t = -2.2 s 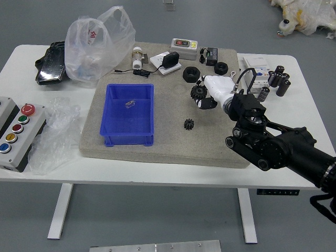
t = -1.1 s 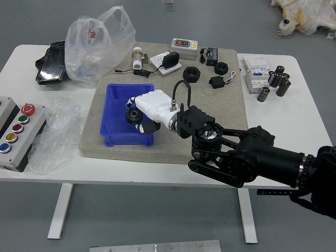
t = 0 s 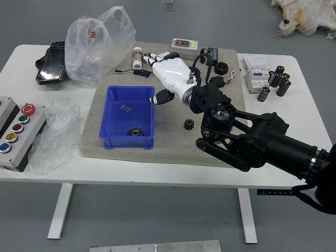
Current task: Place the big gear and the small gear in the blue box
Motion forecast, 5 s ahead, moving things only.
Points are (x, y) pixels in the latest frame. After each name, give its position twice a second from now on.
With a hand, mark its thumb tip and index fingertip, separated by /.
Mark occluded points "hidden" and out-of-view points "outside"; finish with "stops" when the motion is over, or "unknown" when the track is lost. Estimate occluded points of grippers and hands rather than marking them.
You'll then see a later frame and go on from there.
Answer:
small black gear: (189, 124) (189, 124) (189, 124) (189, 124) (189, 124) (189, 124) (189, 125) (188, 125) (188, 125) (187, 120) (154, 101)
white and black robot hand: (149, 100)/(143, 57) (169, 79)/(175, 36) (184, 92)/(191, 54) (191, 115)/(192, 85) (189, 129)/(185, 104) (191, 133)/(188, 112) (192, 132)/(189, 117) (191, 131)/(187, 119) (191, 130)/(187, 120) (190, 126)/(186, 115) (157, 108)/(152, 95)

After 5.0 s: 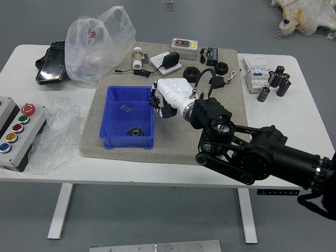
small black gear: (154, 101) (129, 76) (119, 89) (120, 104) (127, 122) (134, 127) (135, 131) stops
white and black robot hand: (157, 108)/(152, 95) (131, 84)/(127, 69) (121, 98)/(116, 82) (123, 112)/(118, 97) (132, 129)/(124, 115) (138, 133)/(130, 121) (134, 122)/(126, 112) (147, 86)/(148, 75) (177, 56)/(183, 46) (211, 55)/(213, 50) (239, 66)/(240, 59)

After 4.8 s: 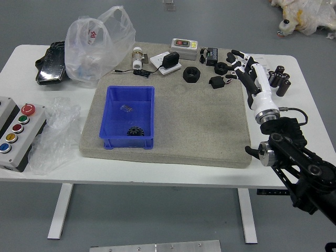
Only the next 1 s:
white and black robot hand: (229, 55)/(232, 51) (254, 83)/(251, 72) (247, 82)/(247, 75)

